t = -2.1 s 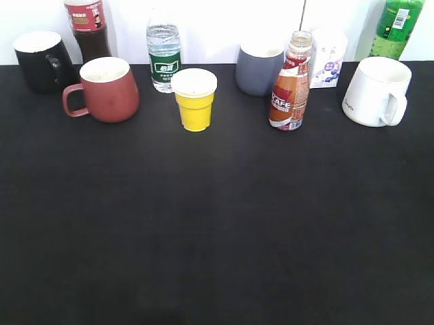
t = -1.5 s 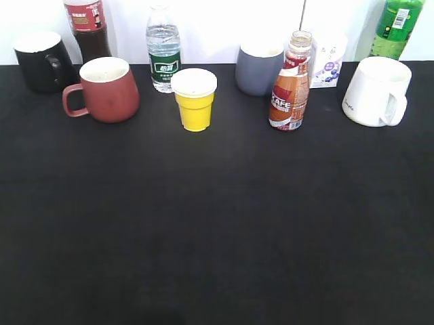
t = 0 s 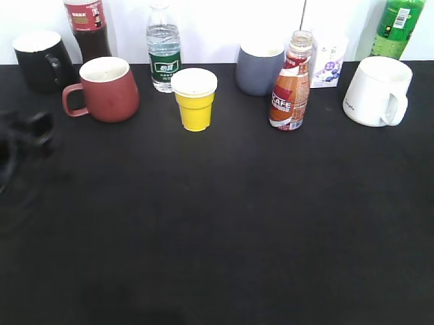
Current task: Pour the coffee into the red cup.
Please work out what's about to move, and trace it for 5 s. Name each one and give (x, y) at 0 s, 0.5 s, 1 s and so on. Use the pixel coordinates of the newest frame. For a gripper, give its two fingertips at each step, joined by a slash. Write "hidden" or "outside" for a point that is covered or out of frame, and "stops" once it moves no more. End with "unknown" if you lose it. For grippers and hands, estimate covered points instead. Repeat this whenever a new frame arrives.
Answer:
red mug: (106, 90) (105, 90) (103, 88) (84, 90) (61, 95) (68, 98) (74, 101) (74, 99) (76, 100) (78, 102) (81, 105)
robot's left gripper: (19, 118)/(47, 118) (56, 104)/(79, 104) (64, 93)/(78, 92) (64, 90)/(68, 90) (19, 85)/(24, 85) (36, 88)/(41, 89) (35, 86)/(40, 87) (35, 85)/(40, 86) (36, 85)/(40, 86) (36, 85)/(41, 86) (42, 86)/(47, 87)
robot's right gripper: outside outside outside outside outside outside (348, 107)/(383, 102) (296, 107)/(335, 103) (278, 107)/(317, 106) (276, 103)/(312, 101) (266, 95)/(299, 93)

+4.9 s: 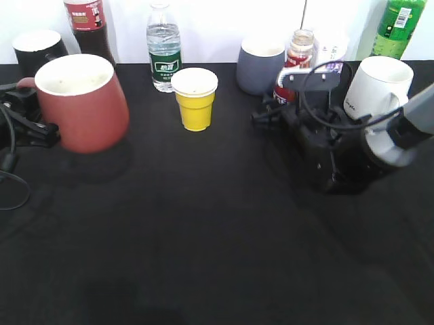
red mug: (79, 103) (92, 115) (104, 126) (113, 137) (120, 148) (123, 155) stops
Nescafe coffee bottle: (293, 81) (276, 62) (259, 44) (230, 38) (186, 49) (180, 56) stops
robot's left gripper: (42, 86)/(47, 87) (42, 86)/(47, 87) (67, 93)/(71, 95) (90, 103)/(94, 105) (98, 111)/(101, 114) (103, 116)/(106, 119) stops
robot's right gripper: (268, 99)/(300, 97) (270, 97)/(300, 93) (279, 65)/(314, 53) (188, 57)/(217, 24) (188, 73)/(199, 28) (190, 61)/(191, 14) (191, 61)/(190, 14) (191, 60)/(189, 14) (191, 58)/(189, 12) stops

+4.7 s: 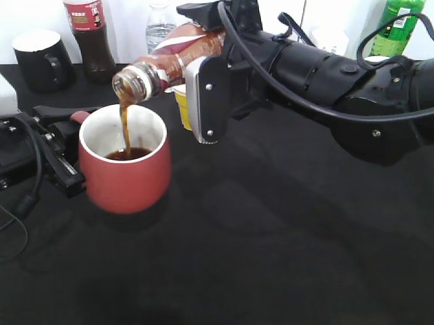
red mug: (123, 158) (124, 158) (124, 159) (124, 160) (124, 162) (124, 162) (124, 162) (125, 162) (125, 162) (109, 145) (83, 115)
Nescafe coffee bottle: (179, 58) (179, 57) (179, 56) (178, 55) (178, 55) (178, 55) (178, 56) (178, 54) (183, 33) (197, 20) (214, 20)
robot's left gripper: (103, 116)/(107, 120) (103, 116)/(107, 120) (103, 116)/(107, 120) (103, 117)/(107, 121) (103, 117)/(107, 121) (103, 117)/(108, 121) (103, 117)/(108, 121) (103, 117)/(108, 122) (103, 117)/(108, 122) (98, 113)/(103, 117) (42, 89)/(49, 91)
robot's right gripper: (191, 56)/(188, 10) (191, 55)/(188, 9) (191, 54)/(187, 8) (190, 51)/(187, 4) (190, 50)/(186, 3) (191, 49)/(186, 2) (191, 48)/(185, 2) (191, 48)/(186, 2) (189, 49)/(189, 0) (170, 34)/(205, 18) (176, 41)/(211, 27)

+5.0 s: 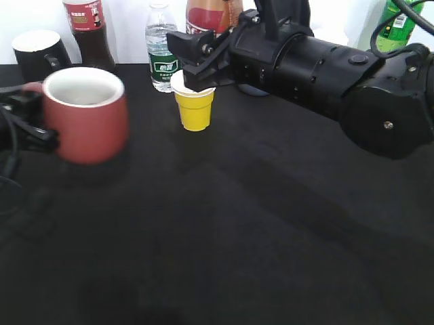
red mug: (83, 115) (91, 107) (98, 98) (104, 91) stops
Nescafe coffee bottle: (214, 20) (214, 25) (213, 30) (213, 34) (213, 34) (217, 33) (292, 26) (303, 51) (291, 76) (287, 77) (286, 79)
robot's left gripper: (42, 89)/(49, 91) (63, 83)/(69, 84) (75, 83)/(80, 84) (64, 95)/(78, 95) (64, 90)/(80, 90) (43, 107)/(60, 107) outside/(17, 85) outside/(7, 89) outside/(8, 92) outside/(8, 92) outside/(12, 157)
robot's right gripper: (176, 41)/(211, 27) (181, 60)/(215, 43) (182, 62)/(215, 43) (182, 62)/(215, 42) (182, 62)/(215, 42) (182, 61)/(215, 42) (280, 32)/(313, 23) (280, 84)/(309, 80) (263, 96)/(293, 90) (282, 114)/(318, 106) (314, 148)/(350, 136)

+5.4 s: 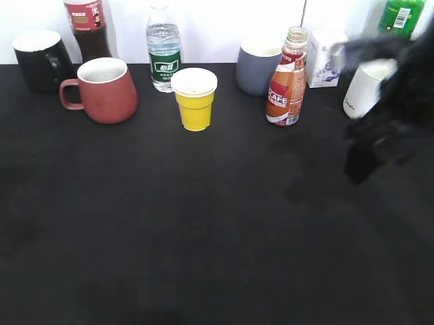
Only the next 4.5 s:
robot's right gripper: (355, 176)/(394, 161) outside outside outside outside outside stops

